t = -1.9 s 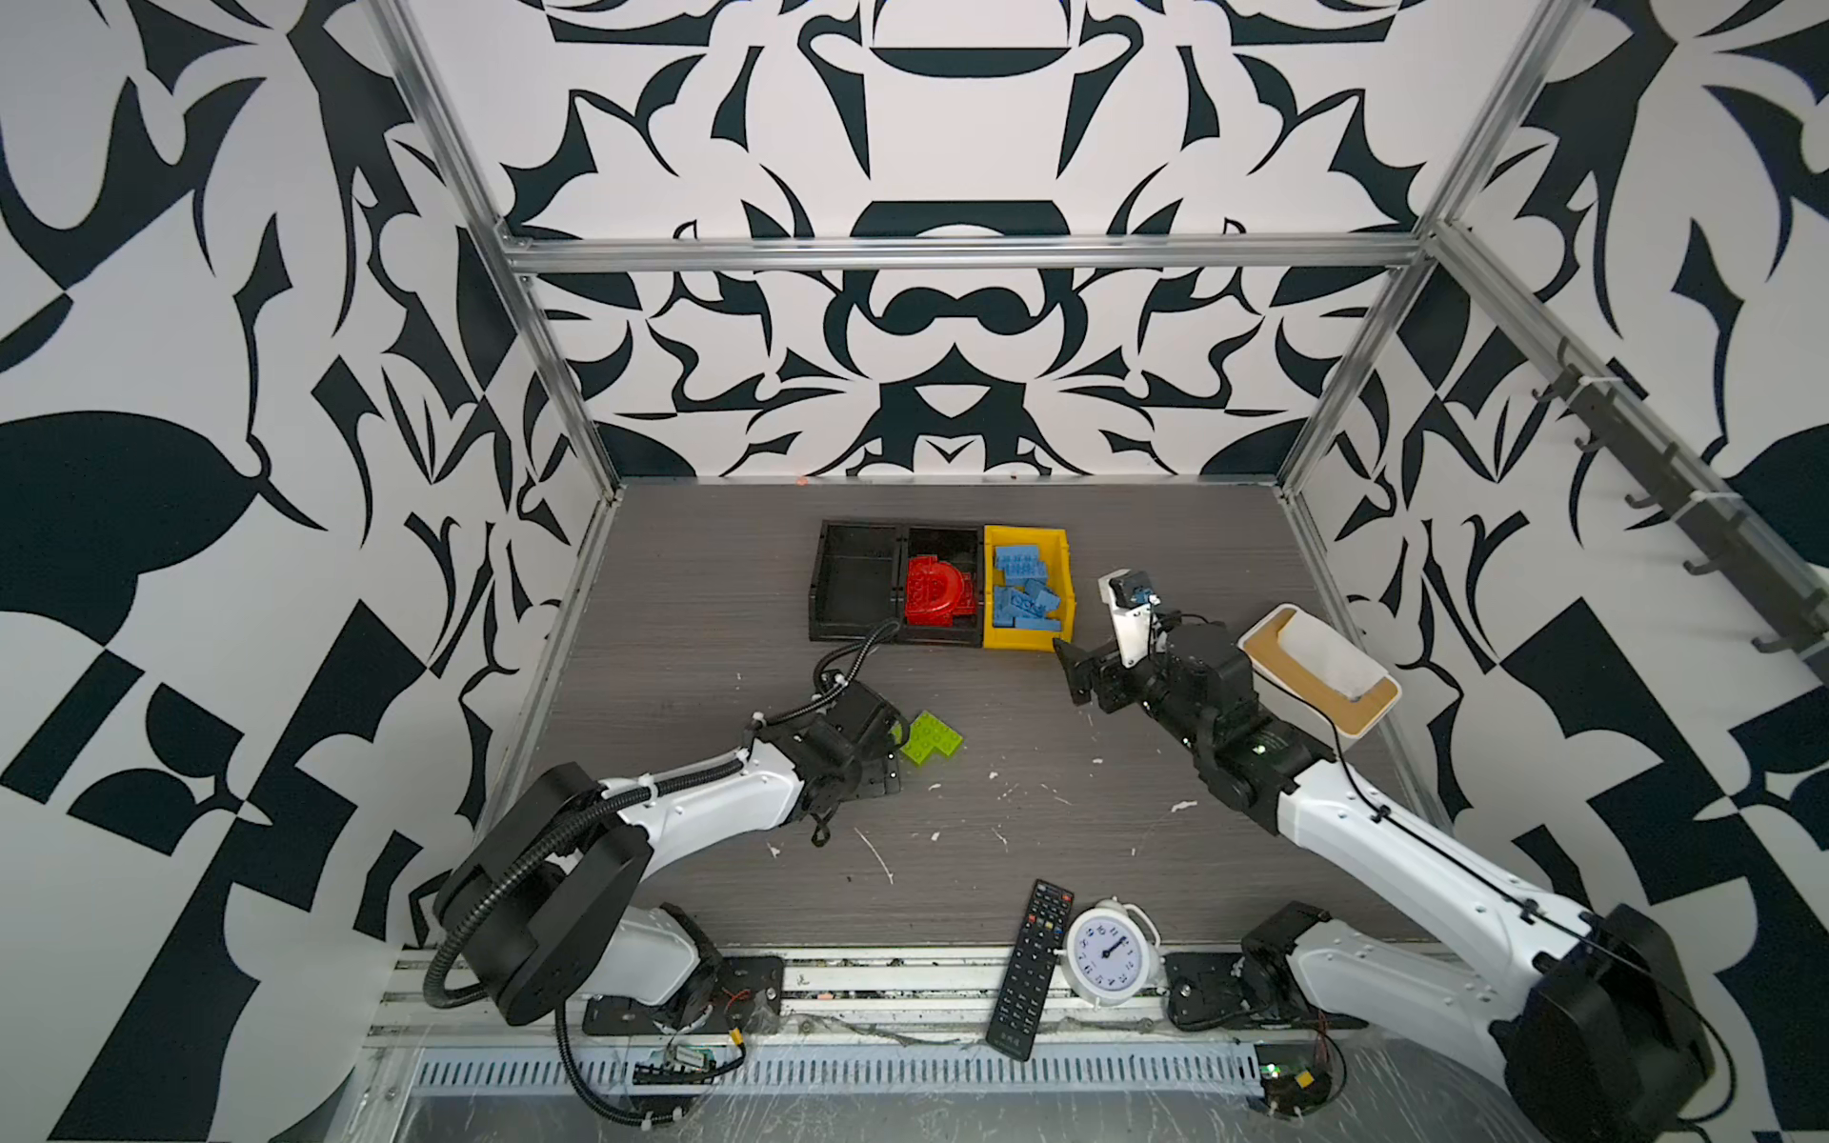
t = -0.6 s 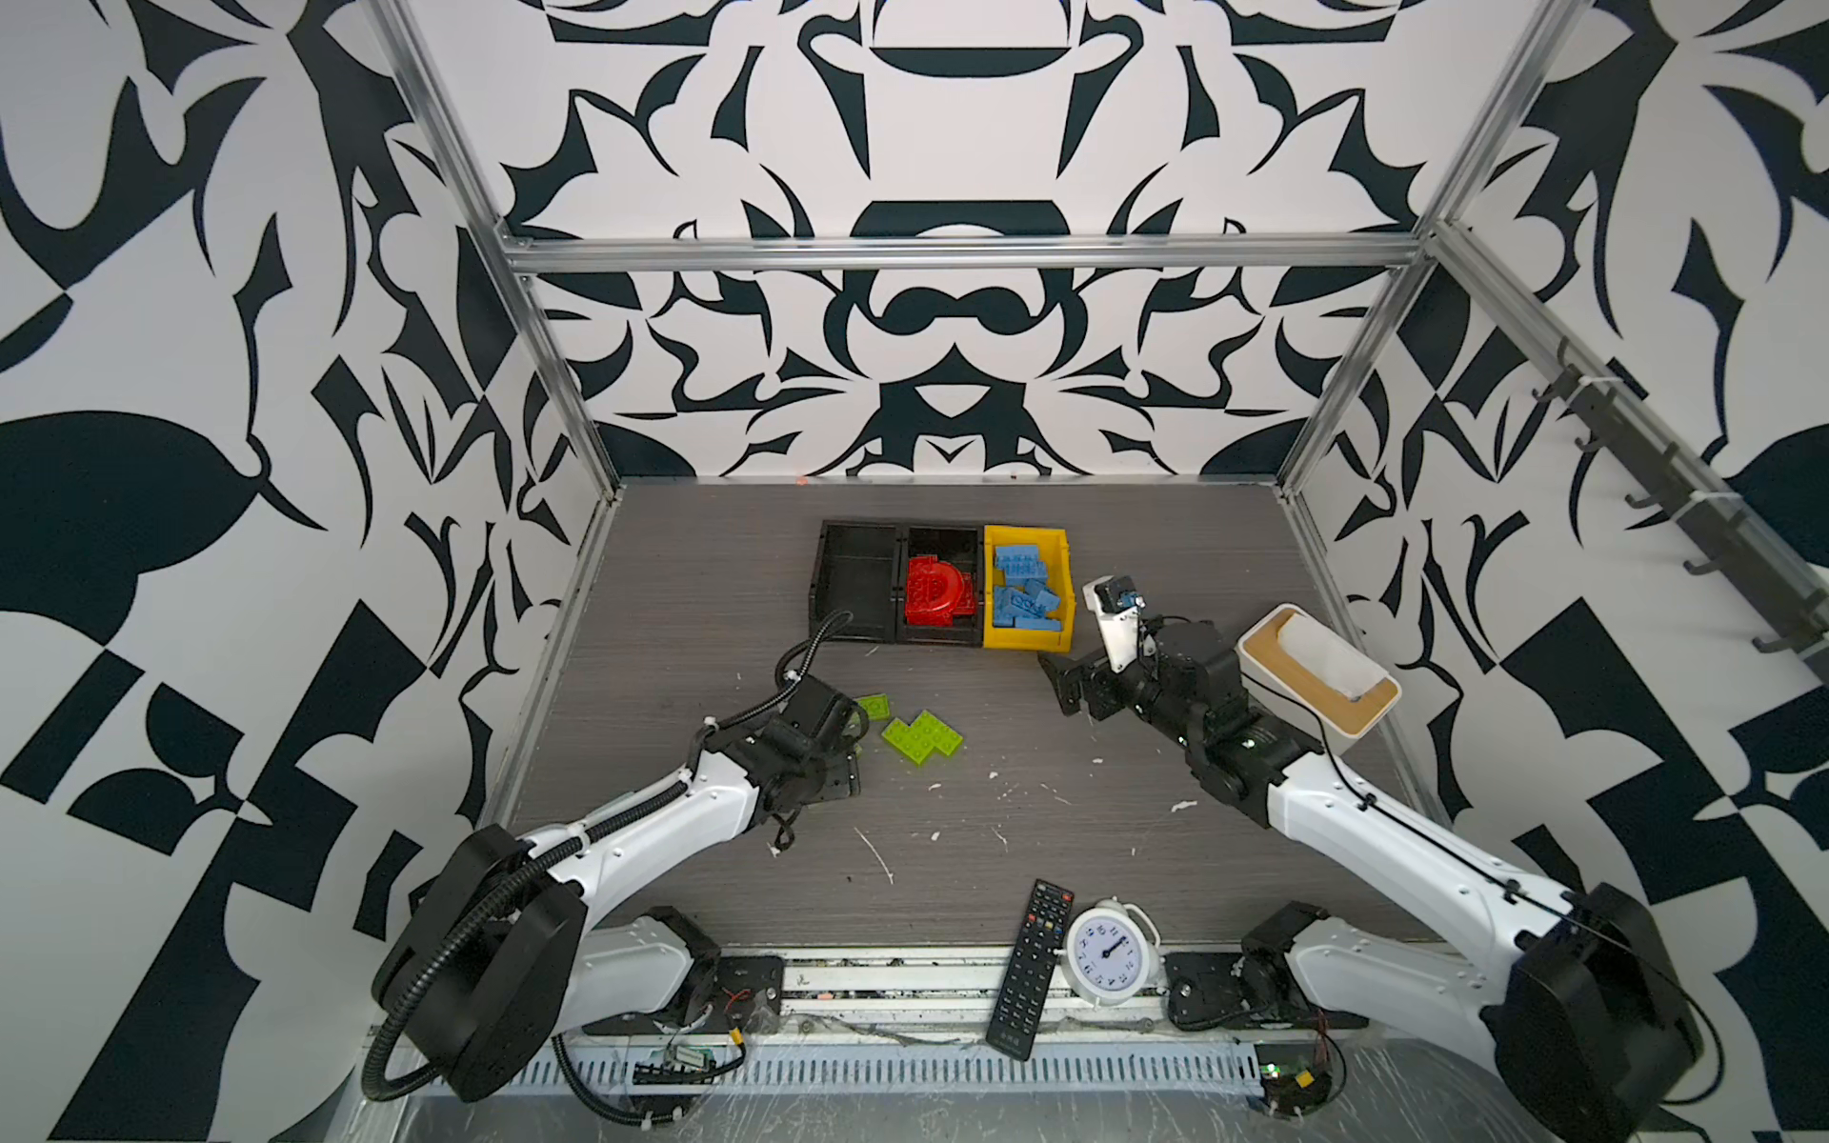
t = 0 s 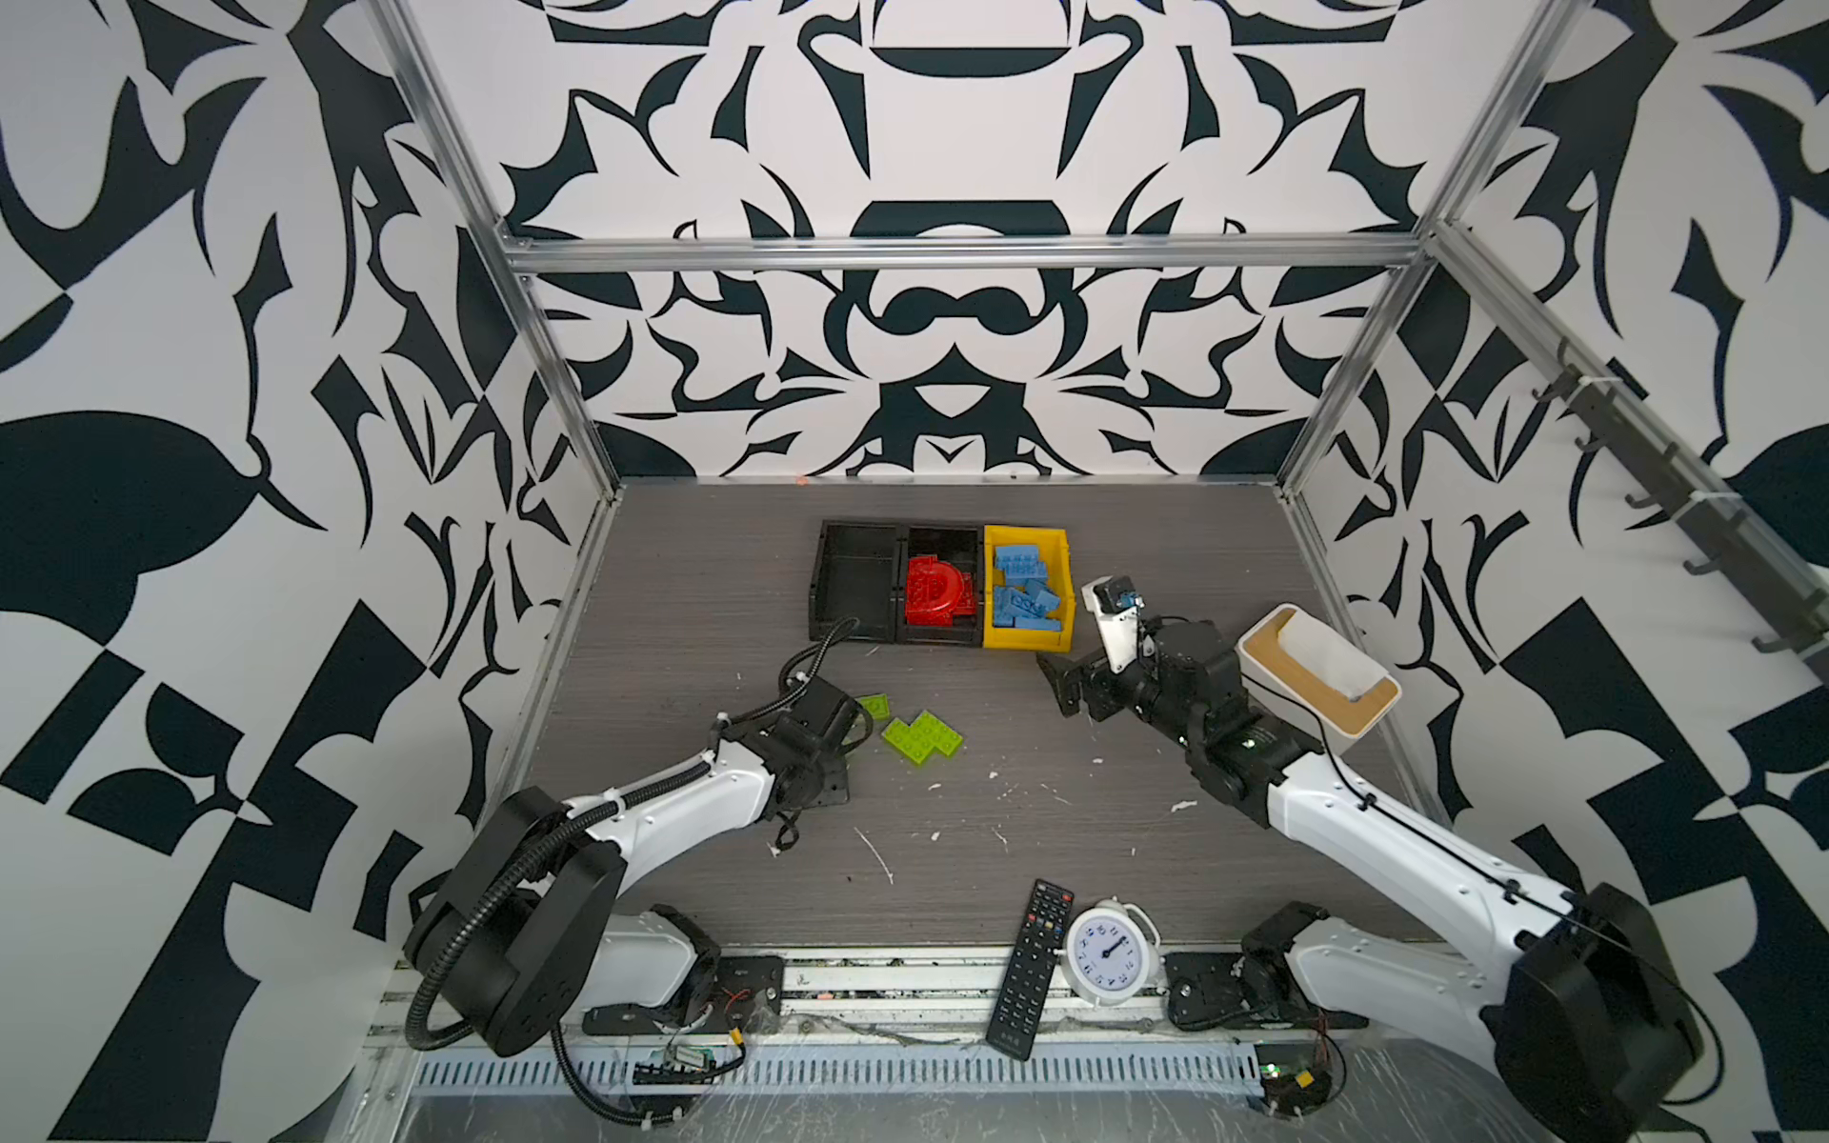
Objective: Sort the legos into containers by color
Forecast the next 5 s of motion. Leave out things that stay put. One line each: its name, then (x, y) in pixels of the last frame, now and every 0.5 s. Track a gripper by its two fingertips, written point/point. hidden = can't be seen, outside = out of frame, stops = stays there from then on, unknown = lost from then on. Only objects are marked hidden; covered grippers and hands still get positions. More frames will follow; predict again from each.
green lego brick: hidden hidden (851, 692) (878, 610) (881, 629) (888, 715) (872, 726) (868, 732) stops
green lego brick: hidden hidden (851, 698) (878, 615) (881, 635) (888, 721) (884, 735) (882, 737) (878, 737) (875, 737) (898, 797)
robot's left gripper: (789, 784)/(833, 778) (791, 780)/(819, 775) (786, 750)/(813, 746) (833, 622)/(860, 624) (839, 648)/(865, 650) (843, 744)/(869, 746) (845, 758)/(871, 761) stops
robot's right gripper: (1038, 657)/(1101, 623) (1035, 660)/(1098, 627) (1035, 661)/(1097, 628) (1035, 662)/(1097, 628) (1038, 658)/(1100, 625) (1016, 676)/(1067, 640) (901, 755)/(919, 699) (883, 780)/(896, 727) (881, 767)/(893, 719) (880, 756)/(888, 723) (885, 740)/(893, 716)

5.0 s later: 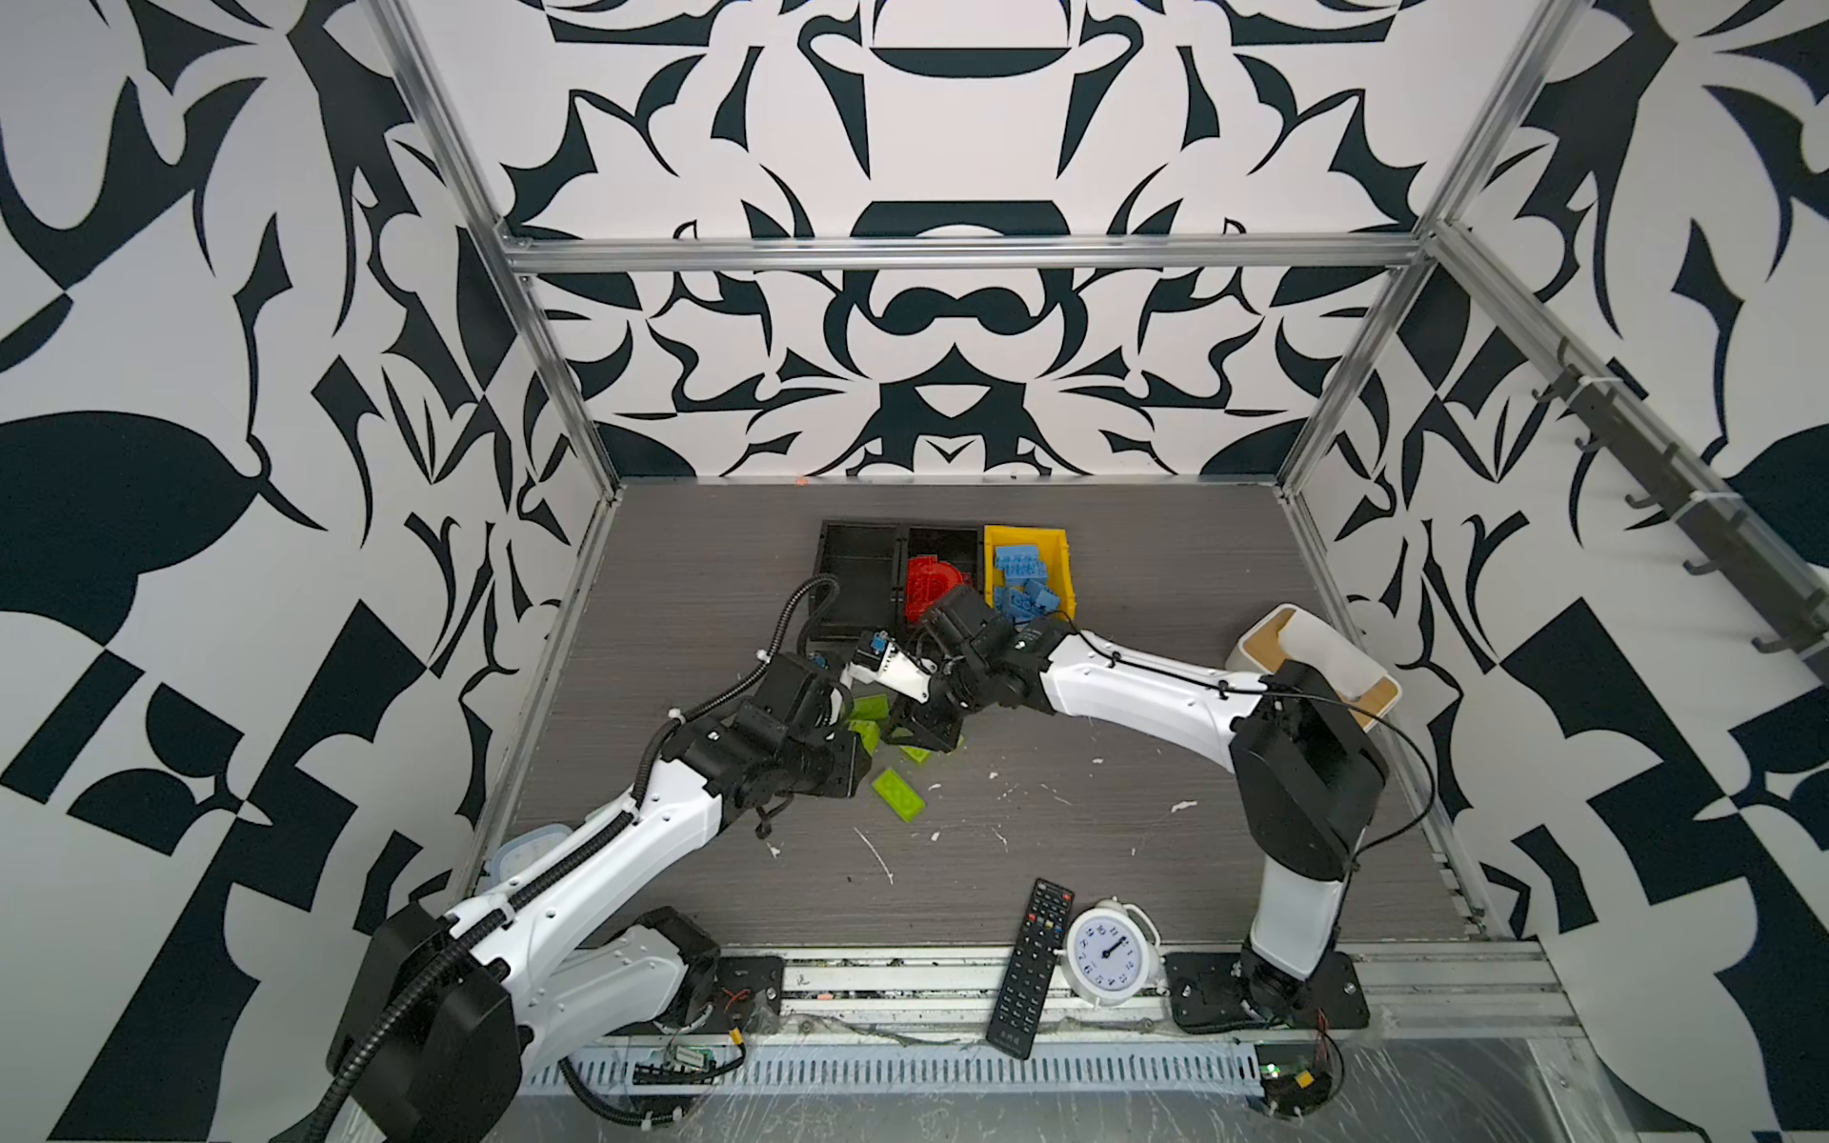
green lego brick: (857, 734) hidden hidden (863, 603) (860, 603) (860, 603) (860, 603) (860, 603) (860, 603) (860, 603) hidden
robot's left gripper: (844, 763)/(869, 765) (828, 744)/(854, 746) (849, 577)/(873, 578) (843, 580)/(877, 582) (840, 666)/(885, 667) (862, 809)/(914, 805) (880, 831)/(933, 825) (885, 833)/(932, 830) (885, 829)/(916, 829) (875, 812)/(901, 811) (853, 628)/(877, 630)
robot's right gripper: (884, 740)/(892, 717) (937, 681)/(960, 658) (1030, 685)/(1061, 666) (1045, 686)/(1083, 663) stops

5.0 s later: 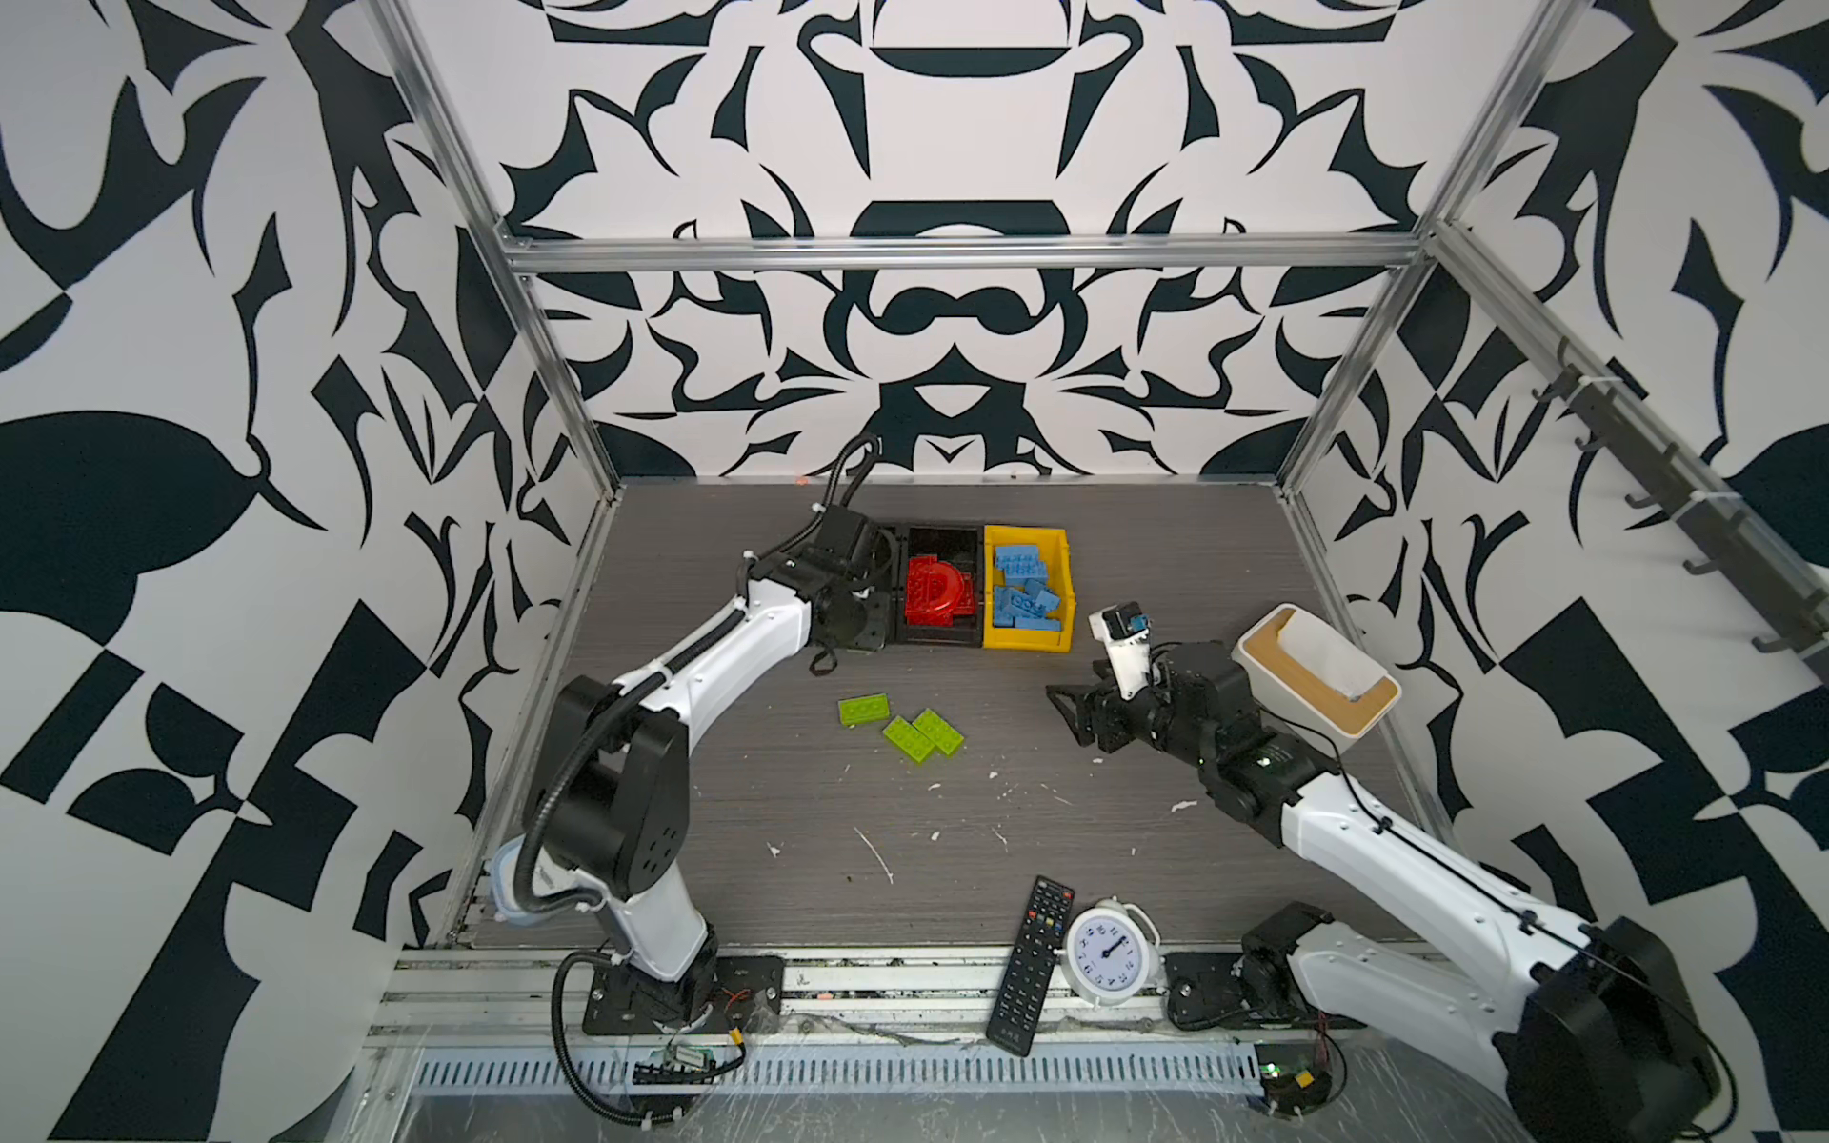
green lego brick: (863, 709) (863, 709) (863, 709) (863, 709) (863, 709) hidden (860, 709) (857, 703) hidden hidden (837, 606)
robot's left gripper: (853, 628)/(877, 631) (847, 567)/(871, 573) (833, 569)/(879, 580) (843, 644)/(897, 677) (842, 675)/(888, 714) (839, 688)/(881, 727) (851, 690)/(878, 714) (854, 676)/(872, 690) (834, 574)/(855, 585) (833, 557)/(869, 571) (807, 546)/(875, 561)
robot's right gripper: (1049, 690)/(1093, 668) (1051, 686)/(1096, 663) (1052, 689)/(1096, 666) (1051, 690)/(1095, 667) (1051, 690)/(1095, 666) (1051, 690)/(1095, 666) (1051, 691)/(1095, 667) (1051, 691)/(1095, 667) (1051, 691)/(1095, 667) (1049, 692)/(1093, 669) (974, 740)/(1007, 705)

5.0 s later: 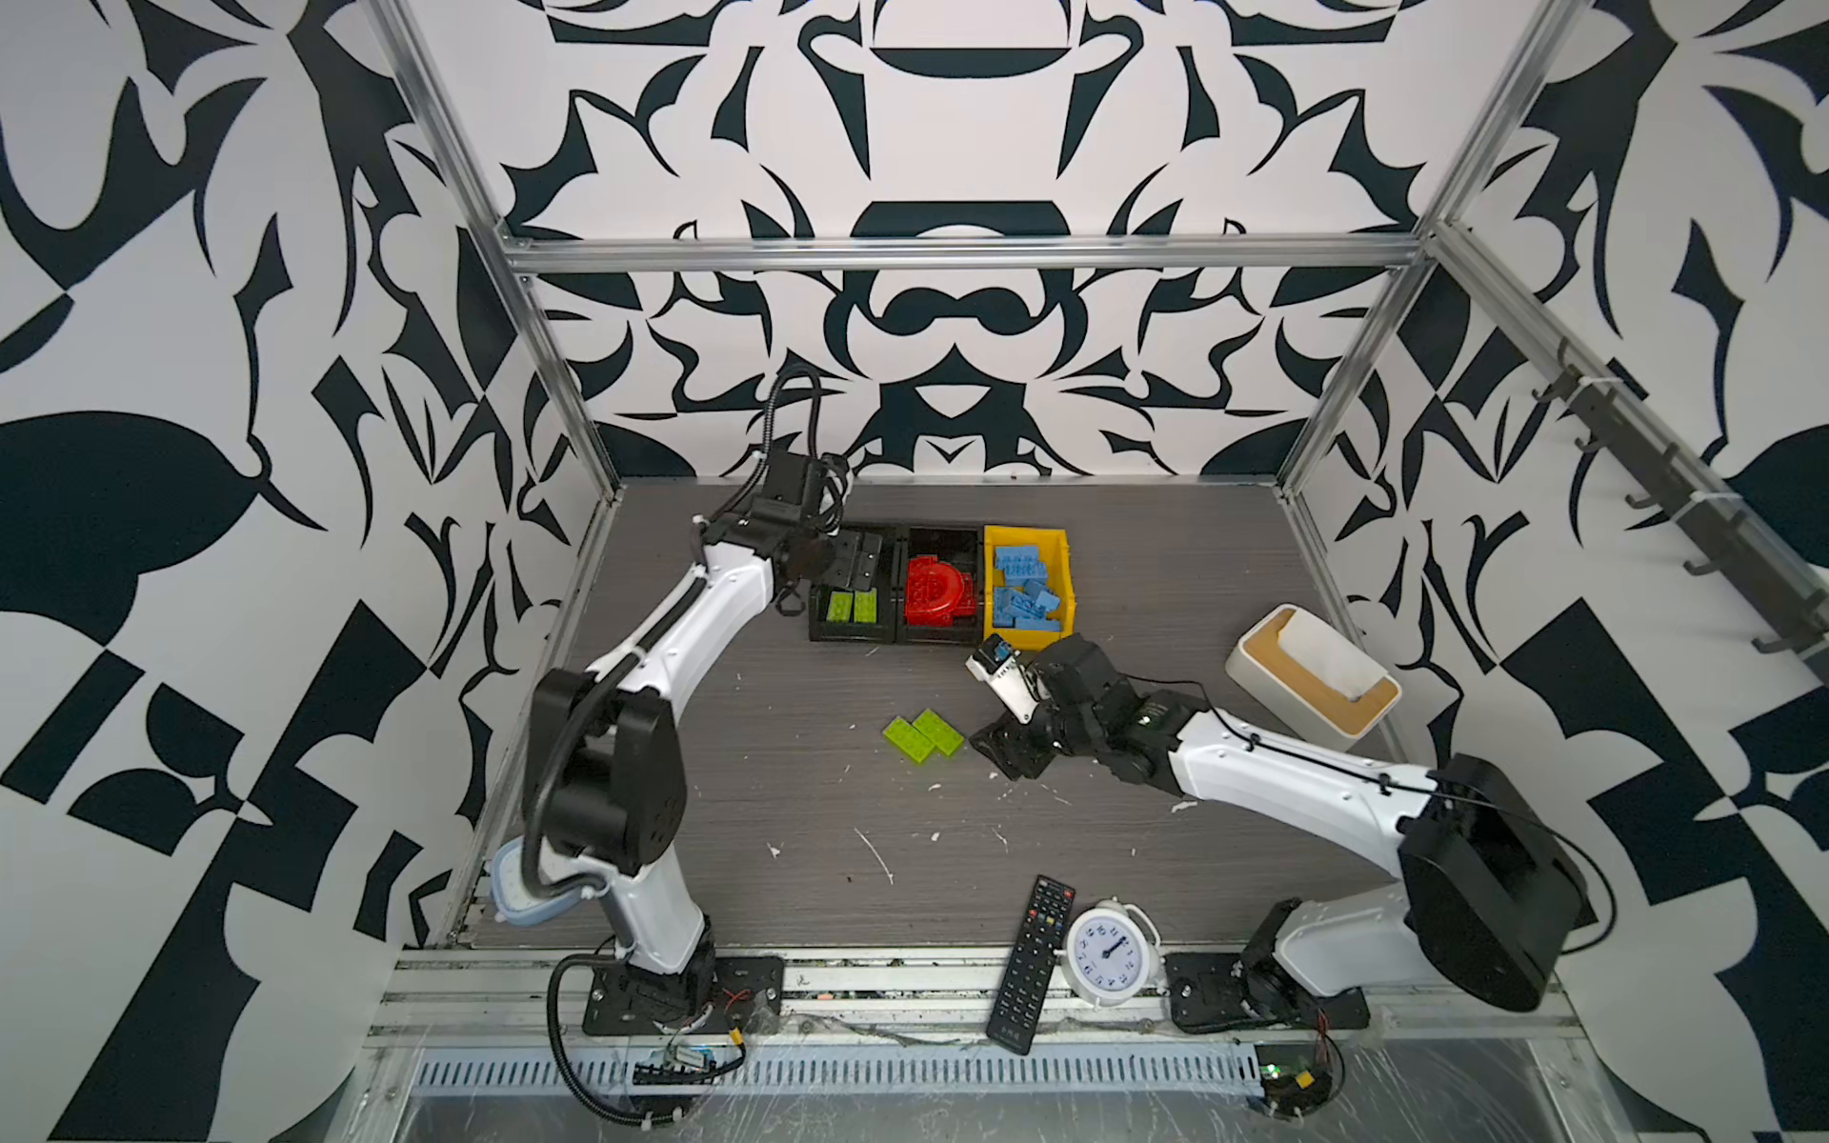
green lego brick: (937, 732) (937, 732) (937, 732) (937, 727) (899, 646) (860, 587) stops
robot's left gripper: (807, 546)/(875, 561) (749, 630)/(821, 625) (729, 648)/(801, 638) (723, 647)/(795, 636) (718, 645)/(790, 633) (729, 663)/(798, 648) (728, 671)/(797, 657) (720, 668)/(790, 654) (720, 674)/(791, 659) stops
robot's right gripper: (974, 740)/(1007, 705) (941, 754)/(969, 719) (941, 759)/(966, 727) (941, 744)/(958, 723) (928, 692)/(944, 676) (846, 586)/(866, 575) (839, 577)/(881, 558) (870, 673)/(907, 641) (893, 738)/(926, 706) (898, 751)/(920, 729) (846, 645)/(864, 631)

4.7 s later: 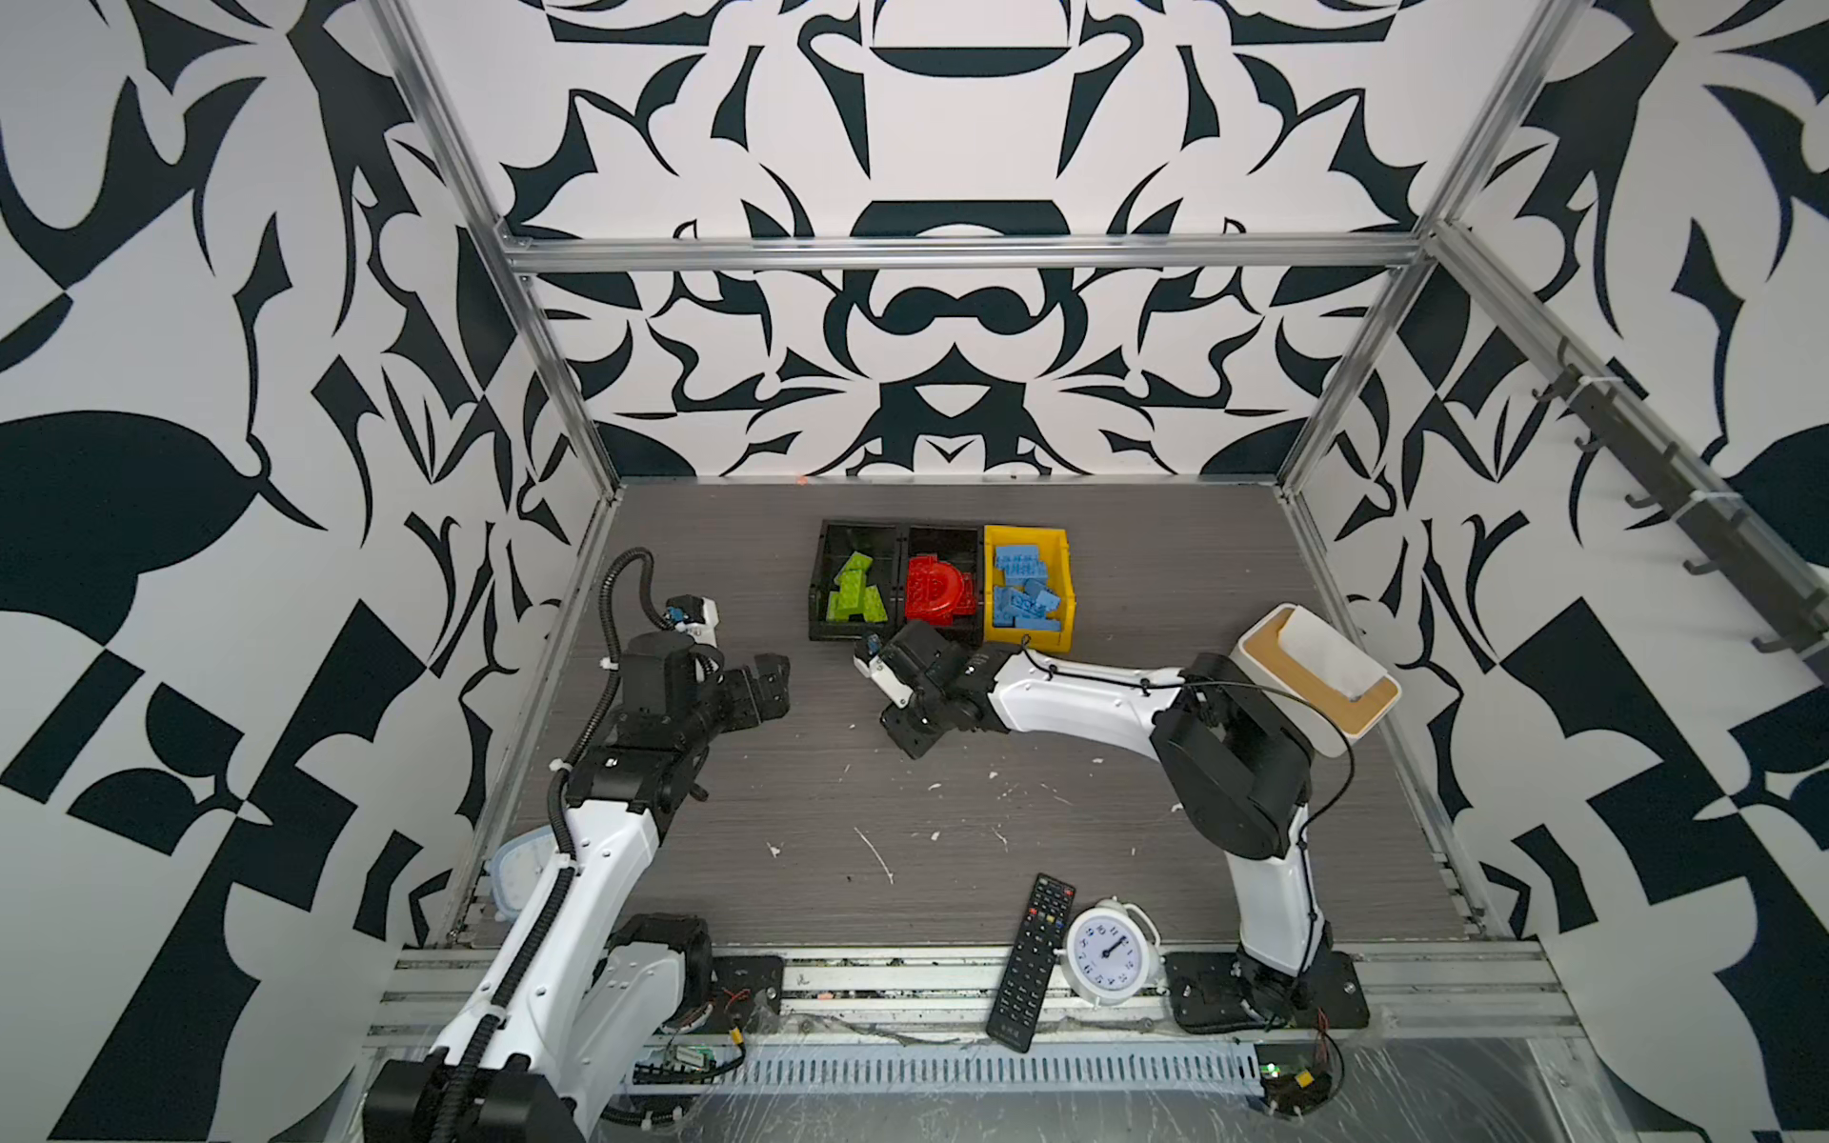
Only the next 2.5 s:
robot's left gripper: (715, 677)/(787, 663) (698, 679)/(772, 663) (682, 685)/(757, 667) (667, 669)/(744, 656) (676, 657)/(751, 653) (701, 649)/(771, 649)
robot's right gripper: (892, 731)/(907, 715) (829, 603)/(847, 591) (830, 582)/(867, 564) (917, 596)/(972, 567) (1192, 684)/(1273, 697) (1163, 668)/(1237, 672)

